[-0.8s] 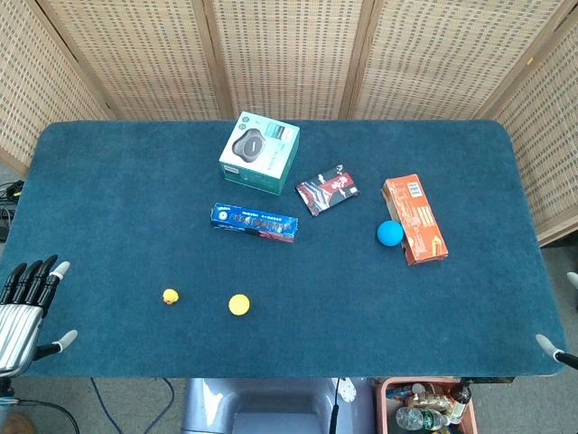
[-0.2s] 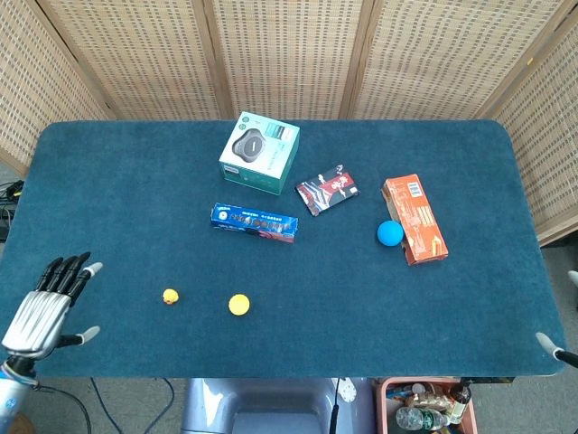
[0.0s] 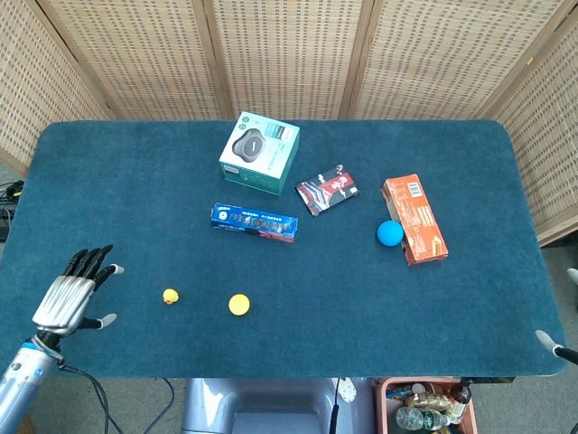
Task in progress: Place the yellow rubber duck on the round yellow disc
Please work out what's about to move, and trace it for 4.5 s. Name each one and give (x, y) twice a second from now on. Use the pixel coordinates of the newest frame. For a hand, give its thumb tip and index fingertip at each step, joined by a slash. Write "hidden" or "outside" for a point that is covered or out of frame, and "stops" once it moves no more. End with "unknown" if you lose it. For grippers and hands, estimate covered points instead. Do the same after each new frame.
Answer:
yellow rubber duck: (171, 297) (171, 297) (171, 297) (171, 297) (173, 295) (201, 297) (227, 302) (235, 304) stops
left robot hand: (114, 316)/(122, 269) (143, 297)/(152, 275) (155, 300)/(163, 278) (166, 303)/(175, 283) (171, 303)/(178, 286) (199, 306)/(207, 290) (224, 311)/(234, 296) (229, 318)/(247, 286) (208, 311)/(229, 255) (178, 292)/(190, 229)
right robot hand: (537, 333)/(569, 270) (536, 328)/(568, 268) (538, 328)/(571, 267) (540, 327)/(573, 267) (545, 326)/(576, 265) (550, 324)/(576, 263) (556, 324)/(576, 262) (558, 324)/(576, 262) (555, 324)/(576, 263) (549, 325)/(576, 264)

